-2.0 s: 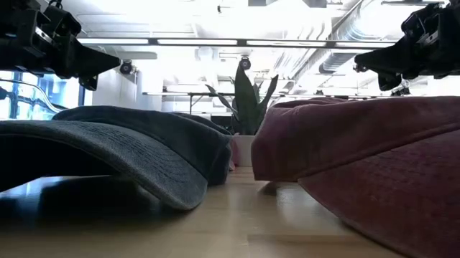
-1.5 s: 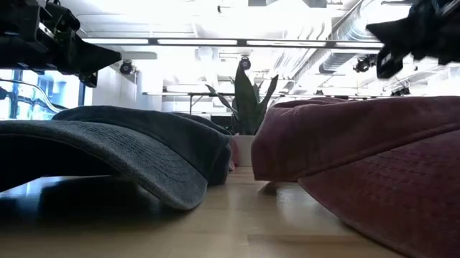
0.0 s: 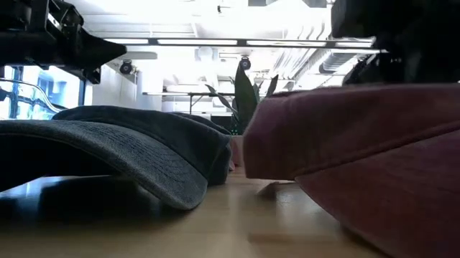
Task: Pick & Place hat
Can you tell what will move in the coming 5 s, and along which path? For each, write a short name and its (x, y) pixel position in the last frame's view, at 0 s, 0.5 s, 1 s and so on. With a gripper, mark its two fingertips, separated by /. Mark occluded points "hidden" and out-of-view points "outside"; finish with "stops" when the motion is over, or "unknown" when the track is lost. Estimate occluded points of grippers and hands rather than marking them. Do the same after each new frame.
maroon baseball cap: (374, 154) (358, 147) (342, 140) (337, 134) (350, 138) (367, 149) (372, 150) (382, 154) (386, 155) (388, 157) (389, 152)
robot's left gripper: (128, 39)/(128, 39) outside outside (331, 20)/(334, 24) (273, 93)/(275, 97) (277, 85)/(278, 87) (292, 75)/(296, 73) (298, 111)/(307, 114) (367, 46)/(382, 38) (326, 155)/(327, 155) (369, 87)/(370, 87)
robot's right gripper: (402, 120)/(390, 126) (331, 3)/(330, 4) (379, 96)/(378, 96) (387, 124)/(387, 125) outside (410, 62)/(384, 84) (397, 157)/(392, 156) (418, 124)/(417, 124) (415, 123)/(415, 123) (436, 113)/(436, 114) (417, 107)/(417, 108)

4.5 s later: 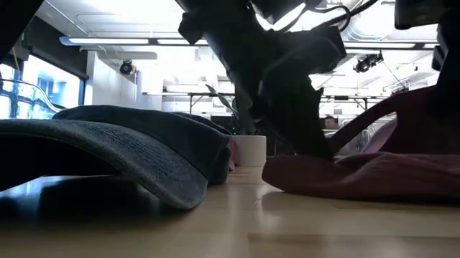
maroon baseball cap: (388, 157) (389, 152) (387, 151) (376, 152) (364, 152) (358, 151) (361, 145) (363, 140) (356, 136) (363, 133) (366, 116)
robot's left gripper: (326, 155)/(327, 155) (369, 87)/(370, 87) (343, 175)/(343, 175) (319, 167)/(319, 167) (276, 149)/(276, 149) (243, 121)/(243, 121) (251, 91)/(251, 91) (360, 91)/(362, 91) (357, 102)/(386, 107) (404, 127)/(414, 130) outside
robot's right gripper: (436, 113)/(436, 114) (417, 107)/(417, 108) (432, 102)/(427, 104) outside outside outside/(403, 171) (445, 150)/(440, 149) (453, 113)/(452, 113) (435, 103)/(435, 103) (428, 59)/(428, 60) outside

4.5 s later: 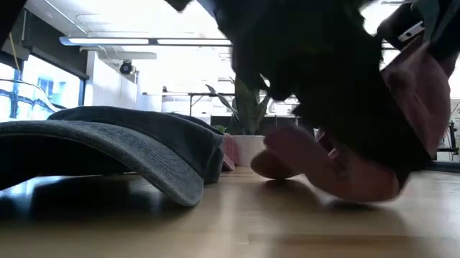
maroon baseball cap: (363, 133) (366, 116) (369, 100) (374, 93) (382, 95) (387, 80) (394, 68) (400, 47) (405, 85) (403, 87) (408, 89)
robot's left gripper: (404, 127)/(414, 130) outside outside outside outside outside outside outside outside outside outside
robot's right gripper: (428, 59)/(428, 60) outside outside outside outside outside outside outside outside outside outside

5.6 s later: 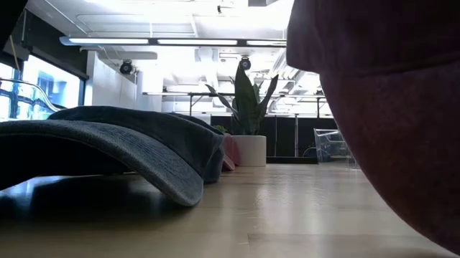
maroon baseball cap: (406, 97) (399, 61) (402, 76) (377, 61) (282, 28) (166, 29) (109, 32) (82, 38) (61, 48) (63, 54) (61, 51)
robot's left gripper: outside outside outside outside outside outside outside (122, 8)/(122, 8) (106, 36)/(106, 36) (107, 7)/(107, 7) (99, 24)/(99, 24)
robot's right gripper: outside outside outside outside outside/(441, 29) outside/(433, 26) outside/(433, 23) stops

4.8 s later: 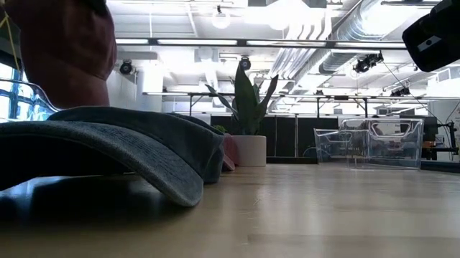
maroon baseball cap: (65, 54) (56, 47) (69, 56) (61, 57) (56, 60) (49, 71) (42, 83) (37, 93) (32, 103) stops
robot's left gripper: (106, 8)/(106, 8) (103, 28)/(103, 28) (109, 12)/(109, 12) (98, 44)/(98, 44) (106, 18)/(106, 18) (102, 19)/(102, 19) (83, 53)/(83, 53) (81, 55)/(81, 55) (61, 70)/(61, 70) (57, 64)/(70, 60) (74, 44)/(85, 37)
robot's right gripper: outside/(433, 21) outside/(430, 22) outside/(429, 23) outside/(430, 32) outside/(434, 13) stops

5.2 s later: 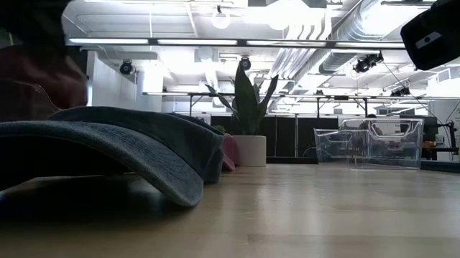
maroon baseball cap: (32, 107) (24, 111) (22, 110) (30, 117) stops
blue denim baseball cap: (106, 149) (106, 149) (106, 149) (106, 149) (106, 149) (106, 149) (106, 149) (106, 149) (106, 149) (106, 149) (175, 137)
robot's left gripper: (55, 53)/(65, 48) (33, 56)/(41, 53) (27, 54)/(42, 47) (79, 26)/(93, 9) (103, 1)/outside (138, 3)/outside (174, 37)/(189, 27) (219, 42)/(222, 22) (213, 29)/(220, 26) (174, 46)/(183, 46) (179, 42)/(188, 40)
robot's right gripper: outside/(434, 15) outside/(434, 15) outside/(433, 15) outside/(433, 15) outside/(431, 16) outside/(421, 19) outside/(418, 22) (431, 8)/(404, 28) (288, 61)/(280, 68) (186, 133)/(193, 128) (229, 122)/(229, 122)

